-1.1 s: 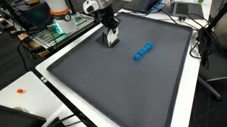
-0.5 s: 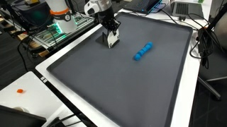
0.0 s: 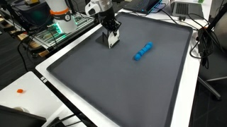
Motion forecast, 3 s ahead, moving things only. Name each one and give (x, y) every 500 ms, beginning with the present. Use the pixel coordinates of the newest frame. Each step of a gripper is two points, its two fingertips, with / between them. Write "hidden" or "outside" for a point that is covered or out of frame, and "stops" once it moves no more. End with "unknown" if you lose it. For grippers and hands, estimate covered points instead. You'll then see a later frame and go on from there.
gripper: (115, 35)/(115, 35) (115, 35)/(115, 35) (111, 35)/(115, 36) (106, 32)/(117, 34) (103, 24)/(118, 26) (110, 14)/(127, 12) (121, 9)/(135, 4)

